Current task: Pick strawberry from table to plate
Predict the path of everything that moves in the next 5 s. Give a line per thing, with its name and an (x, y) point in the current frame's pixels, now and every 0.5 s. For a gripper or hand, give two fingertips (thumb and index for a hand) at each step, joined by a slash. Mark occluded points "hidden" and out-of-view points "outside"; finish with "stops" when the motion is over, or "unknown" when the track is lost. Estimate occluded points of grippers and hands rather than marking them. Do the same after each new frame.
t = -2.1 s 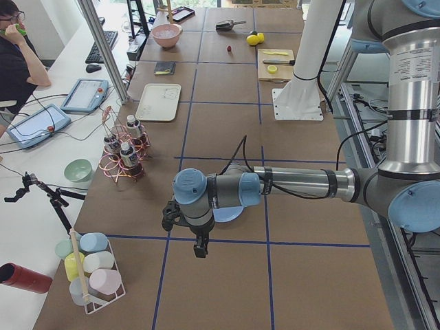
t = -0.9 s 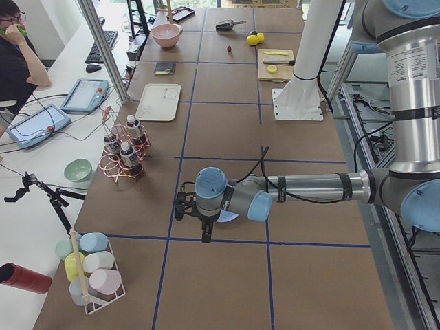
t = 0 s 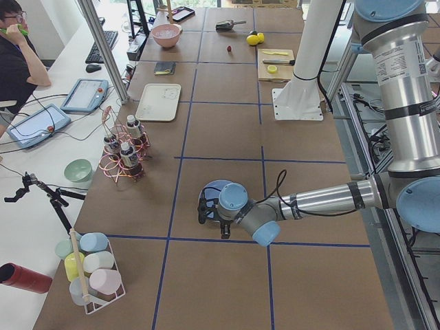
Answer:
blue plate: (221, 201) (221, 201) (221, 201) (221, 200) (216, 187) (206, 150) (202, 117) (203, 100) (212, 102) (217, 102) (219, 101)
robot's left gripper: (225, 231)/(225, 210) (224, 231)/(224, 213) (221, 230)/(221, 216) (221, 223)/(221, 221) (219, 205)/(219, 204) (192, 160)/(192, 159) (198, 121)/(197, 120) (214, 108)/(214, 108) (222, 112)/(221, 111) (225, 111)/(225, 111) (226, 112)/(224, 109)
robot's right gripper: outside outside outside outside outside (219, 1)/outside (216, 5)/(217, 1) (213, 11)/(214, 6) (212, 13)/(214, 9) stops

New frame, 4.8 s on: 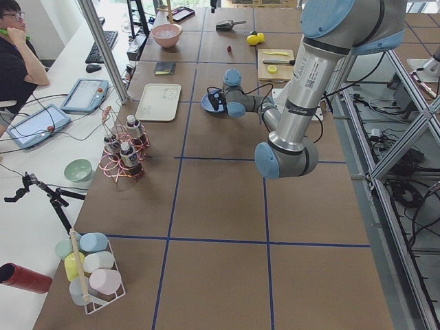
red strawberry: (229, 49) (229, 49) (229, 49) (229, 49) (229, 49) (229, 49) (229, 49) (228, 48) (227, 47) (224, 57) (221, 66)
robot's left gripper: (226, 111)/(225, 110) (224, 112)/(219, 102) (215, 108)/(209, 94) (201, 110)/(196, 95) (200, 114)/(195, 99) (200, 114)/(195, 99) (200, 115)/(195, 100) (199, 115)/(195, 100) (197, 115)/(193, 100) (187, 125)/(185, 110) (174, 147)/(177, 131)
robot's right gripper: (213, 14)/(214, 10) (214, 21)/(215, 16) (220, 33)/(221, 27) (224, 43)/(224, 36) (227, 49)/(226, 42) (227, 51)/(227, 44) (227, 52)/(227, 46) (226, 51)/(226, 49) (224, 47)/(223, 45) (213, 44)/(213, 43) (215, 64)/(215, 62)

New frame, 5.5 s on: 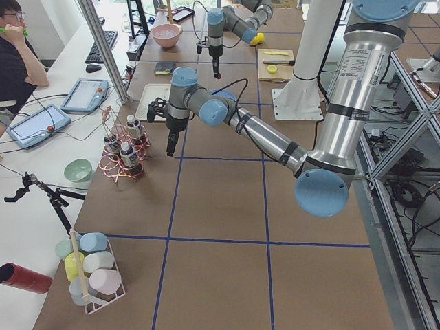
red strawberry: (218, 76) (217, 96) (218, 99) stops
person's hand: (9, 26)/(19, 27) (10, 26)/(20, 27) (11, 26)/(21, 27) (13, 26)/(22, 27) (14, 26)/(23, 27) (16, 27)/(25, 28) stops
robot's left gripper: (168, 161)/(173, 145) (168, 164)/(173, 148) (168, 165)/(173, 150) (167, 166)/(172, 150) (163, 172)/(169, 156) (154, 207)/(163, 187) (170, 249)/(178, 224) (180, 252)/(185, 227) stops
robot's right gripper: (216, 91)/(216, 89) (216, 101)/(216, 98) (216, 104)/(216, 101) (213, 102)/(215, 95) (201, 65)/(203, 57) (198, 28)/(197, 20) (209, 11)/(207, 5) (217, 5)/(215, 0) stops

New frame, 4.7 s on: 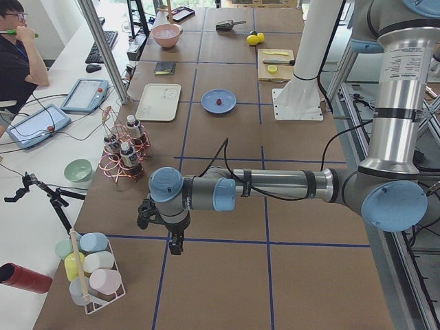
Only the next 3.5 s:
person's hand: (19, 28)/(28, 29) (19, 28)/(28, 29) (18, 28)/(27, 29) (18, 28)/(27, 29) (18, 27)/(27, 28) (12, 27)/(22, 28) (9, 27)/(18, 27) (8, 27)/(17, 27)
robot's left gripper: (180, 249)/(185, 224) (180, 249)/(185, 224) (179, 249)/(184, 224) (179, 249)/(184, 224) (179, 249)/(184, 224) (179, 249)/(184, 224) (173, 245)/(180, 220) (161, 232)/(172, 209)
robot's right gripper: (217, 9)/(216, 4) (215, 6)/(215, 2) (215, 6)/(214, 1) (215, 6)/(214, 1) (215, 5)/(214, 1) (214, 5)/(213, 0) (213, 4)/outside (208, 6)/(205, 1)

